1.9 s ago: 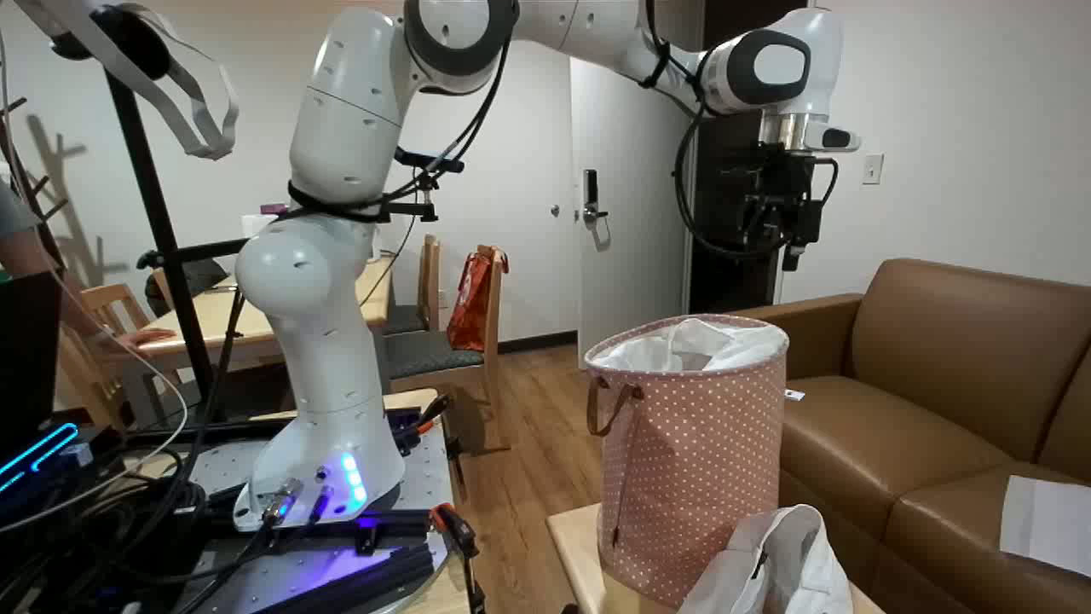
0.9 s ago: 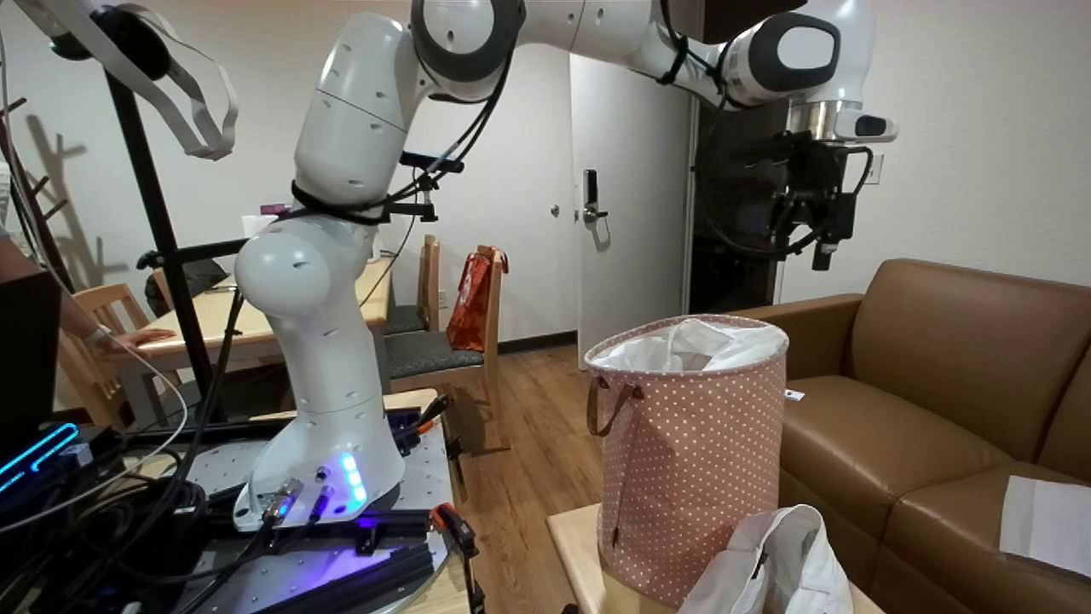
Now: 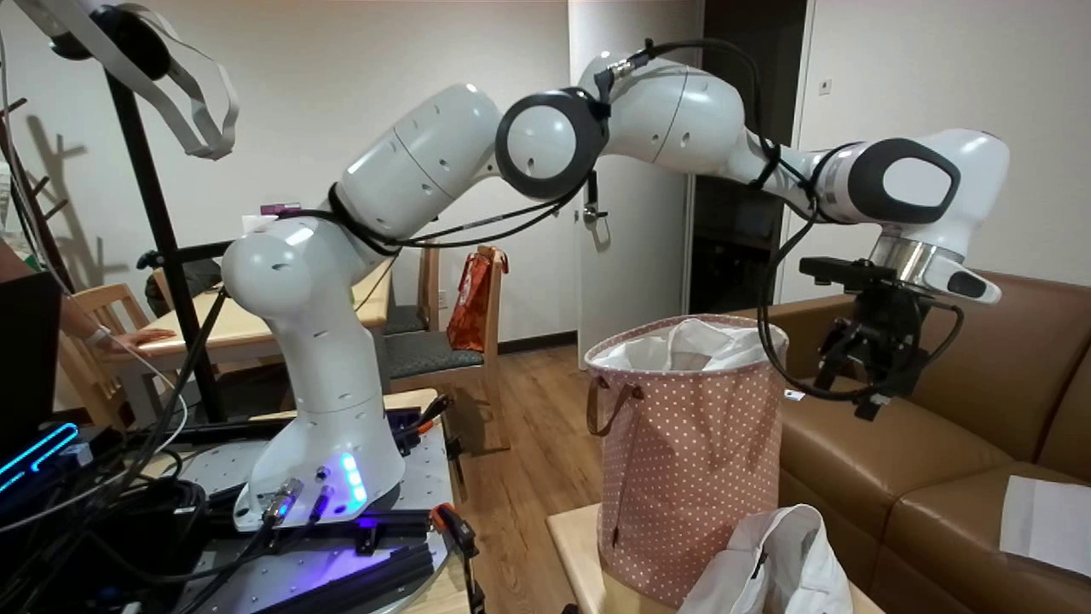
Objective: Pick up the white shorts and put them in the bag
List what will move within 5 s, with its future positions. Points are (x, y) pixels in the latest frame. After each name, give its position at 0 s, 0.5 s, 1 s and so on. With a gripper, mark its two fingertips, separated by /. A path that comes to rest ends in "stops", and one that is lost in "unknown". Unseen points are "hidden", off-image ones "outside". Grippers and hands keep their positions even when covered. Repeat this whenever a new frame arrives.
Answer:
white shorts: (772, 583) (772, 583) (772, 583) (772, 583) (771, 583) (802, 575) (848, 552) (942, 488) (955, 361) (957, 350) (998, 229)
gripper: (862, 417)/(823, 391) (850, 471)/(818, 434) (820, 515)/(795, 472) (786, 535)/(767, 492) (757, 534)/(748, 512) (772, 529)/(771, 526) (837, 475)/(836, 473) (935, 344)/(933, 343) (971, 200)/(969, 199) (995, 194)/(993, 193) (1089, 4)/(1086, 5)

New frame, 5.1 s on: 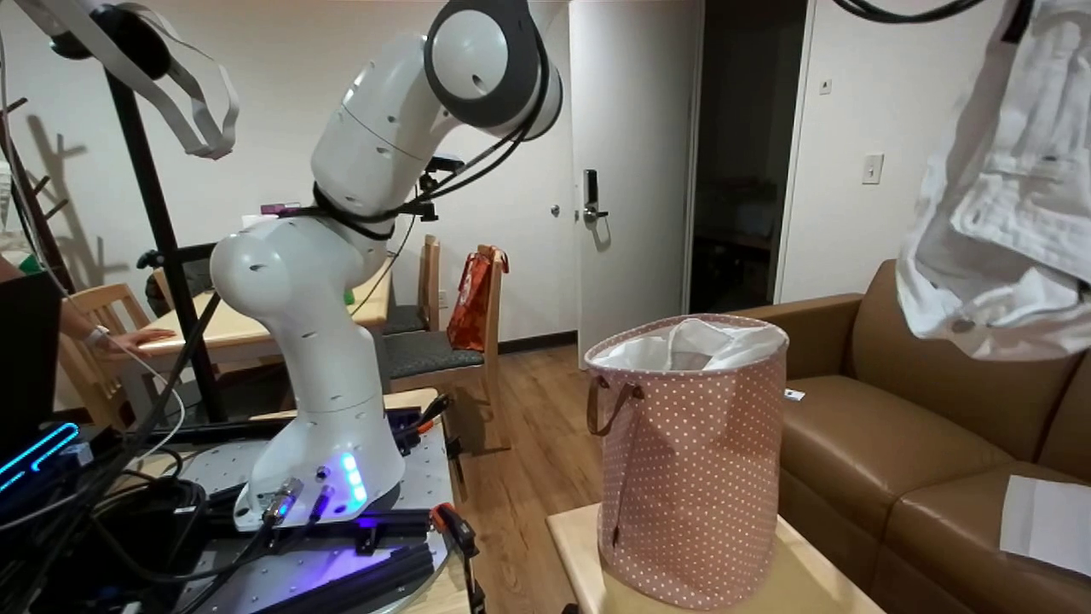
white shorts: (1009, 196) (926, 137) (944, 123) (817, 125) (770, 156) (769, 170) (858, 168) (804, 181) (829, 169) (749, 196) (784, 346)
gripper: outside outside outside outside (794, 28)/(792, 28) (800, 47)/(797, 47) (830, 29)/(827, 30) (824, 39)/(821, 39) (804, 30)/(801, 31) (780, 37)/(778, 38) (779, 41)/(763, 45)

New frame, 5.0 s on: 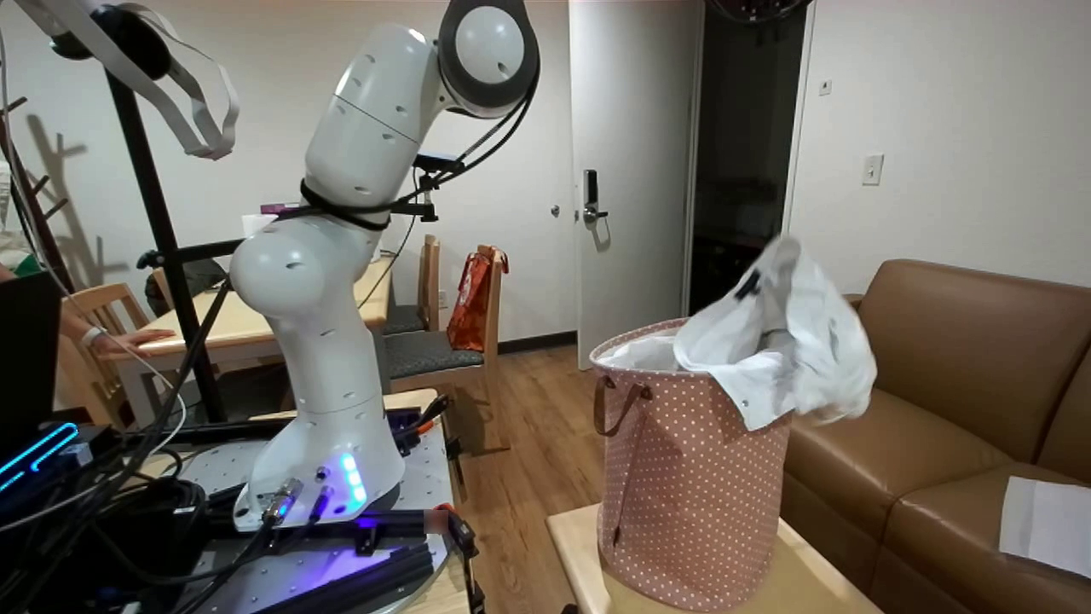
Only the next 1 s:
white shorts: (784, 346) (779, 373) (779, 373)
gripper: (779, 41)/(763, 45) (754, 53)/(716, 58) (753, 54)/(705, 59)

